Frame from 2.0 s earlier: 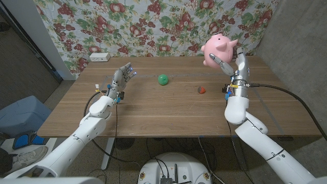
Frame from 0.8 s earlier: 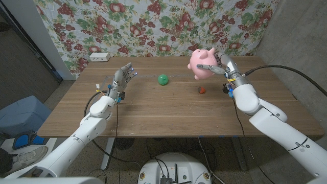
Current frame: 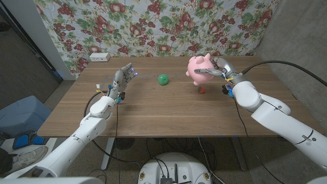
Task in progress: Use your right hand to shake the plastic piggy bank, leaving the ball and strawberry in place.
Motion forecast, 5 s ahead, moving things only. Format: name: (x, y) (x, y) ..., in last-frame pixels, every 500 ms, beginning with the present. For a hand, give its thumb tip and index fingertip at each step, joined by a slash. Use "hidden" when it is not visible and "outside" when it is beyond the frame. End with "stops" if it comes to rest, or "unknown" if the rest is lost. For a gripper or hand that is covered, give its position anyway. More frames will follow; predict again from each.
pink plastic piggy bank: (201, 70) (205, 62) (215, 53) (220, 50) (215, 53) (205, 61) (200, 68) (202, 67) (210, 59) (217, 53) (219, 52)
right robot hand: (195, 71)/(210, 59) (199, 64)/(217, 53) (206, 55)/(230, 48) (211, 52)/(236, 47) (207, 55)/(230, 48) (199, 62)/(218, 52) (195, 69)/(211, 57) (196, 69)/(213, 57) (203, 62)/(222, 51) (209, 56)/(232, 48) (211, 56)/(235, 48)

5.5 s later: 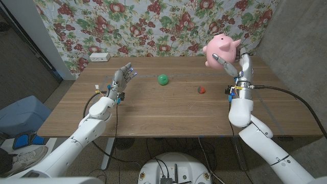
pink plastic piggy bank: (221, 51) (208, 61) (201, 70) (201, 73) (202, 73) (203, 74) (204, 77) (203, 82) (201, 87) (199, 90) (199, 92)
right robot hand: (213, 55)/(238, 49) (202, 64)/(221, 53) (195, 71)/(211, 59) (195, 73)/(210, 62) (195, 74)/(211, 63) (196, 75)/(211, 64) (196, 78)/(211, 67) (195, 84)/(209, 72) (192, 89)/(207, 76) (191, 92)/(205, 79) (191, 94)/(205, 81)

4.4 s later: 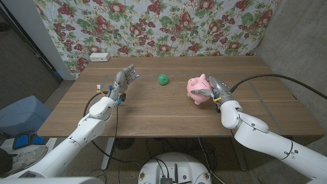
right robot hand: (191, 91)/(205, 79) (191, 94)/(205, 81) (191, 96)/(205, 82) (192, 96)/(205, 83) (193, 97)/(205, 84) (192, 97)/(204, 84) (192, 92)/(203, 82) (192, 87)/(202, 79) (193, 82)/(201, 76) (198, 78)/(202, 71) (204, 75)/(203, 67)

